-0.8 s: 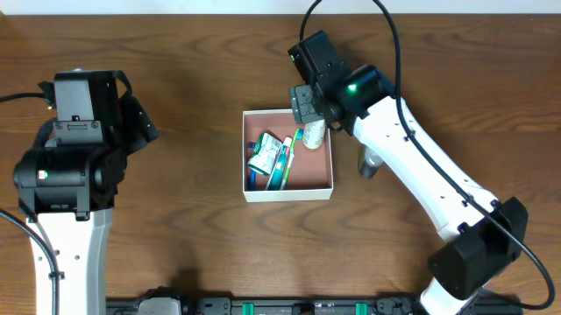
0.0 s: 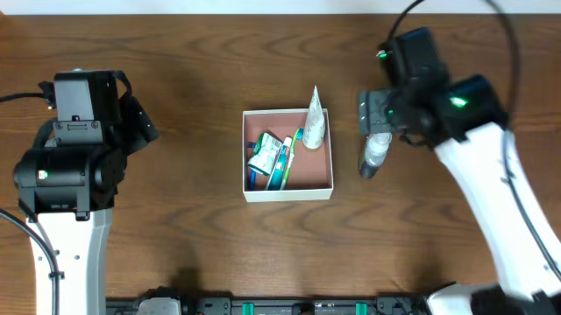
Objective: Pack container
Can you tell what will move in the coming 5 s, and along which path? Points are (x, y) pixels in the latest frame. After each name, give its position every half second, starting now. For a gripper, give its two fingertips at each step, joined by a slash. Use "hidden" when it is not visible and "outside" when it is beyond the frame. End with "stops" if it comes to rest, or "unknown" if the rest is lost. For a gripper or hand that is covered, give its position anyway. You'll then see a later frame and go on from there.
clear pump bottle with dark liquid: (375, 153) (375, 153) (375, 153) (376, 153) (372, 154) (325, 156) (319, 159) (317, 162) stops
right gripper: (379, 117)/(408, 114) (369, 131)/(395, 129) (365, 143)/(389, 141) (368, 146)/(388, 144) (365, 147)/(384, 144) (319, 150)/(336, 144) (314, 151)/(334, 144) (312, 151)/(335, 145) (340, 143)/(356, 157) (420, 137)/(417, 183) (453, 154)/(441, 192)

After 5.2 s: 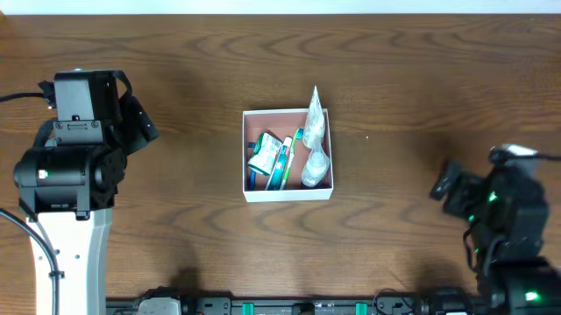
left gripper: (95, 109)/(124, 109) (95, 109)/(124, 109) (95, 109)/(124, 109) (95, 109)/(124, 109) (94, 111)/(124, 111) (100, 149)/(128, 142) (122, 214)/(148, 198) (146, 236)/(168, 222) (155, 241)/(176, 227) stops
right gripper: (451, 163)/(437, 194) (431, 185)/(420, 216) (411, 207)/(404, 238) stops

